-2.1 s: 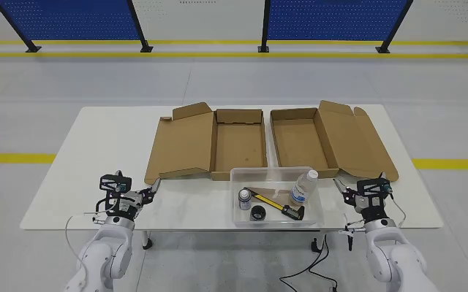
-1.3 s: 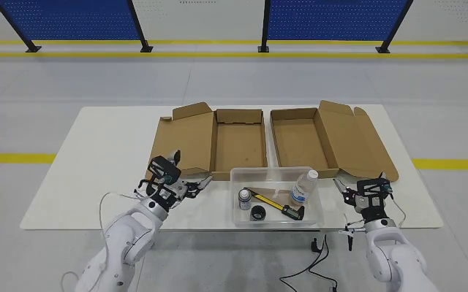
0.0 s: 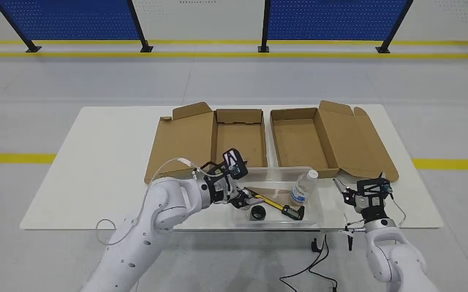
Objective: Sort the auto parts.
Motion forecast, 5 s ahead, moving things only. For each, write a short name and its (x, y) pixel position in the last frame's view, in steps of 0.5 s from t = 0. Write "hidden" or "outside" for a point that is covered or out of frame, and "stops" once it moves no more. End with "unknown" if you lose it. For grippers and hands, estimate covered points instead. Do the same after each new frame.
small spray can with white cap: (245, 199) (245, 199) (245, 199) (245, 199) (244, 199) (243, 198) (246, 190) (247, 187) (240, 191) (246, 161) (250, 143)
robot's left gripper: (251, 182) (251, 191) (247, 191) (245, 192) (245, 195) (245, 196) (251, 190) (250, 182) (239, 189) (247, 160) (253, 142)

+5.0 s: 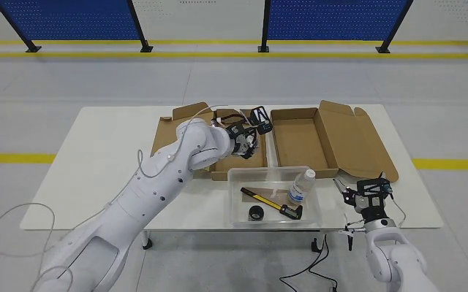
small spray can with white cap: (250, 143) (244, 140) (242, 144) (232, 149) (228, 155) (227, 159) (227, 159) (227, 159) hidden hidden hidden
robot's left gripper: (253, 142) (246, 140) (246, 141) (230, 145) (229, 153) (230, 153) (231, 143) (241, 141) (256, 181) (255, 196) (252, 199)

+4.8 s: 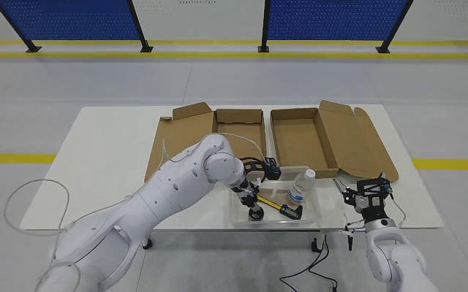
dark bottle with black cap: (256, 213) (256, 213) (255, 213) (255, 212) (254, 207) (256, 191) (267, 187) (266, 180) (262, 171) (258, 162) (257, 151)
robot's left gripper: (254, 200) (253, 202) (252, 204) (252, 204) (252, 200) (255, 186) (260, 176) (262, 192) (248, 177) (254, 156) (252, 147)

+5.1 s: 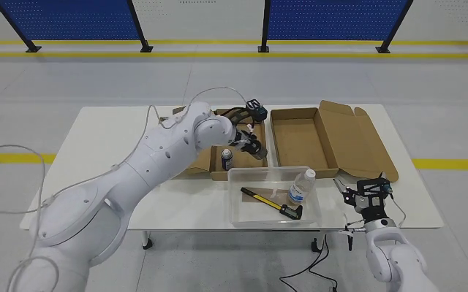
dark bottle with black cap: (256, 149) (255, 150) (255, 155) (255, 161) (258, 164) (258, 164) (258, 164) (258, 164) hidden hidden hidden
robot's left gripper: (252, 143) (251, 144) (252, 149) (252, 155) (255, 152) (257, 131) (265, 122) (278, 134) (278, 156) (273, 174) (278, 172)

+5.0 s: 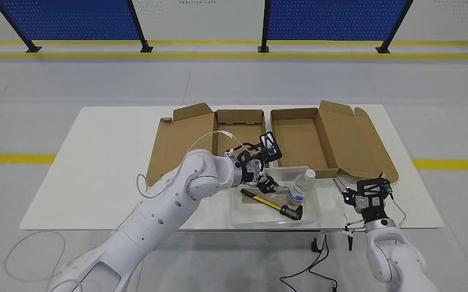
clear water bottle: (301, 187) (301, 187) (301, 187) (301, 189) (302, 190) (301, 192) (298, 186) (292, 183) (282, 193) (272, 203) (271, 184)
robot's left gripper: (278, 172) (296, 174) (306, 175) (311, 174) (311, 174) (310, 173) (308, 167) (302, 159) (290, 172) (283, 185) (283, 170)

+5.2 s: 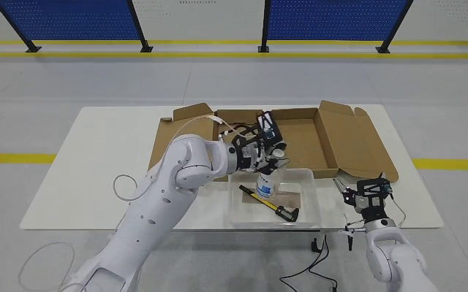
clear water bottle: (270, 176) (260, 149) (251, 141) (247, 143) (244, 146) stops
robot's left gripper: (282, 155) (269, 125) (257, 121) (256, 125) (250, 129) (250, 131) (249, 131) (238, 136) (213, 160) (193, 183) (192, 183)

